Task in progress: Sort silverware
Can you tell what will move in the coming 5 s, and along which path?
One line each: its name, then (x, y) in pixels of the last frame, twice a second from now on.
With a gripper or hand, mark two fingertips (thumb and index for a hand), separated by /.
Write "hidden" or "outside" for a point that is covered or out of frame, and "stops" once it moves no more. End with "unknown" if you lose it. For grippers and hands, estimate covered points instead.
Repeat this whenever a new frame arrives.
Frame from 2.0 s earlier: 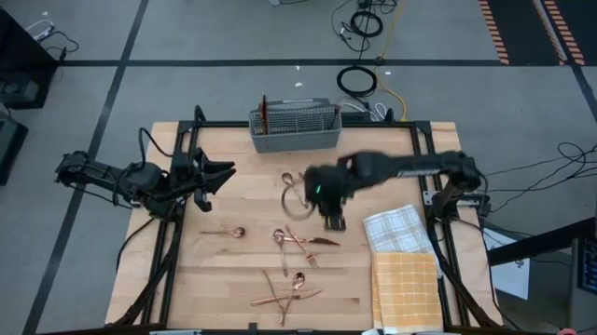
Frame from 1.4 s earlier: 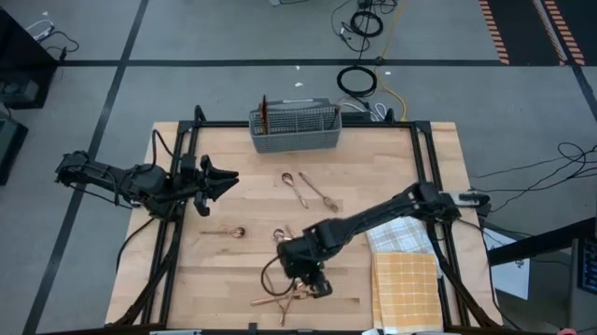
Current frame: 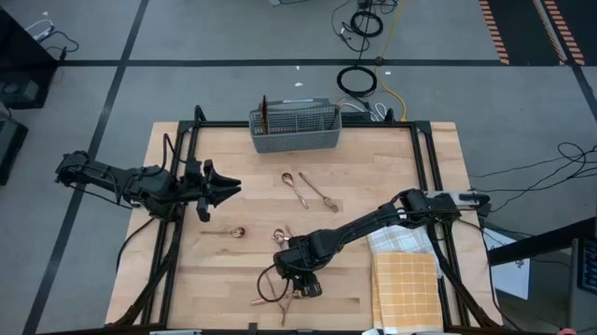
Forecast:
copper spoon: (292, 298) (288, 294) (286, 288) (295, 274) (303, 262) hidden hidden hidden hidden hidden hidden
copper knife: (286, 297) (284, 295) (281, 291) (279, 277) stops
copper fork: (275, 297) (275, 294) (274, 289) (266, 275) stops
robot's right gripper: (299, 282)/(296, 270) (300, 280)/(298, 271) (297, 268)/(297, 268) (309, 255)/(309, 255) (318, 242)/(318, 242) (340, 171)/(340, 171) (353, 116)/(353, 116) (336, 78)/(336, 78) (318, 100)/(318, 100) (317, 111)/(317, 111) (320, 116)/(316, 112)

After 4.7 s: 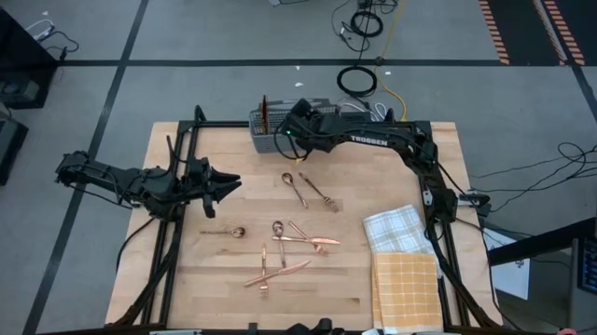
copper fork: (319, 193) (319, 193) (319, 193) (319, 193) (319, 193) (319, 193) (319, 195) (318, 201) (317, 206) hidden hidden
robot's right gripper: (318, 116)/(317, 115) (320, 116)/(316, 109) (321, 121)/(324, 112) (324, 187)/(328, 179) (327, 202)/(334, 192) (323, 201)/(331, 189) (328, 205)/(337, 193) (335, 205)/(335, 205) (337, 209)/(337, 209) (338, 155)/(338, 155) (337, 163)/(337, 163)

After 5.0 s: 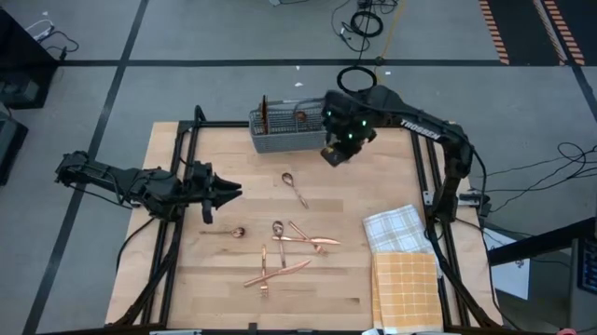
robot's left gripper: (241, 186)/(242, 192) (242, 189)/(242, 195) (242, 186)/(241, 192) (234, 163)/(233, 167) (215, 143)/(212, 147) (210, 138)/(207, 142) (206, 129)/(204, 132) stops
robot's right gripper: (337, 163)/(337, 163) (345, 147)/(345, 147) (347, 141)/(347, 141) (350, 132)/(350, 132) (351, 129)/(351, 129) (353, 133)/(353, 133) (363, 119)/(363, 119) (377, 88)/(377, 88) (370, 94)/(370, 94) (364, 98)/(364, 98) (364, 93)/(364, 93)

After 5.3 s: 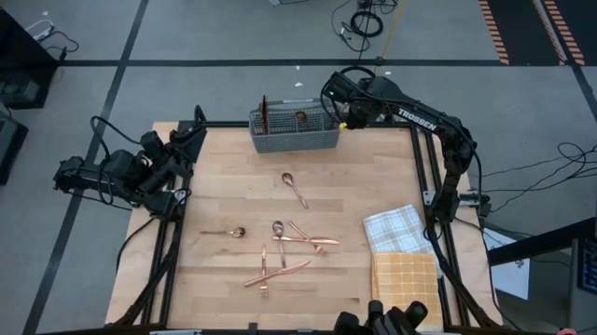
gloved hand: (366, 330)/(378, 316) (363, 328)/(374, 313) (347, 324)/(358, 302) (343, 323)/(355, 301) (340, 323)/(352, 299) (352, 326)/(363, 305) (367, 330)/(377, 312) outside outside outside outside
robot's left gripper: (206, 126)/(207, 130) (206, 126)/(207, 129) (206, 125)/(207, 129) (205, 125)/(207, 128) (205, 125)/(207, 129) (205, 125)/(206, 128) (205, 125)/(206, 128) (191, 118)/(192, 122) (176, 113)/(175, 117) stops
robot's right gripper: (362, 93)/(362, 93) (363, 93)/(363, 93) (353, 103)/(353, 103) (349, 109)/(348, 109) (350, 112)/(345, 109) (350, 112)/(340, 106) (346, 96)/(336, 87) (341, 107)/(346, 92) (359, 118)/(369, 108) (359, 122)/(366, 117) (337, 107)/(343, 101)

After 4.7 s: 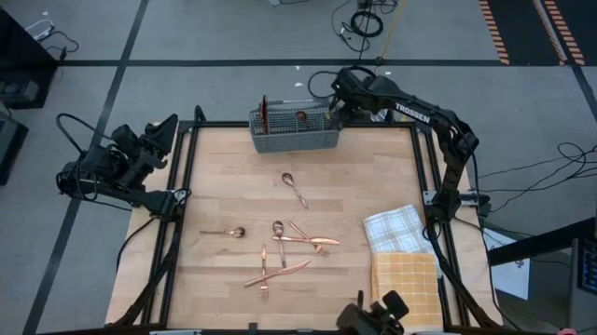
copper spoon: (294, 189) (294, 189) (294, 189) (294, 189) (294, 189) (294, 189) (291, 184) (279, 161) (266, 137) (265, 117) (304, 112)
robot's left gripper: (178, 115)/(178, 118) (178, 115)/(179, 119) (186, 120)/(187, 124) (198, 142)/(195, 147) (205, 159)/(201, 164) (206, 156)/(202, 161) (206, 153)/(203, 158) (206, 153)/(204, 157) (206, 153)/(204, 158) (207, 154)/(204, 159) (207, 148)/(206, 152)
robot's right gripper: (346, 114)/(353, 110) (340, 109)/(346, 104) (324, 180)/(326, 173) (306, 231)/(309, 221) (303, 200)/(311, 190) (292, 182)/(301, 173) (287, 191)/(296, 183) (288, 185)/(288, 185) (257, 160)/(257, 160) (263, 114)/(263, 114) (304, 113)/(304, 113)

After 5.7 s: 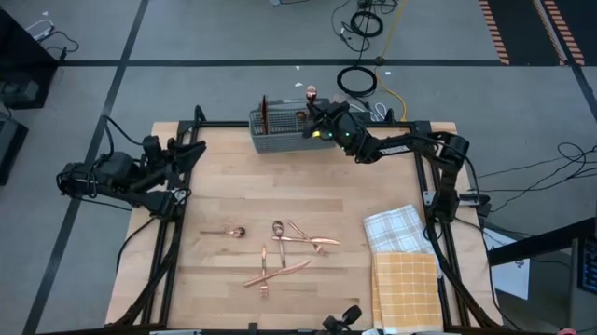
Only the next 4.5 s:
copper spoon: (311, 103) (306, 114) (302, 122) stops
copper spoon: (225, 233) (225, 233) (225, 233) (225, 233) (225, 233) (225, 233) (225, 233) (225, 233) (235, 228) (264, 207)
robot's left gripper: (206, 142)/(207, 146) (206, 142)/(207, 146) (207, 143)/(208, 147) (235, 194)/(236, 199) (222, 227)/(222, 233) (225, 230)/(225, 236) (226, 230)/(226, 236) (227, 232)/(228, 236) (241, 231)/(241, 231) (274, 187)/(274, 187)
robot's right gripper: (309, 103)/(309, 103) (307, 112)/(308, 111) (301, 117)/(308, 113) (317, 112)/(325, 104) (319, 140)/(326, 131) (319, 143)/(326, 134) (319, 144)/(326, 135) (319, 145)/(326, 136) (319, 144)/(326, 136) (331, 133)/(338, 125)

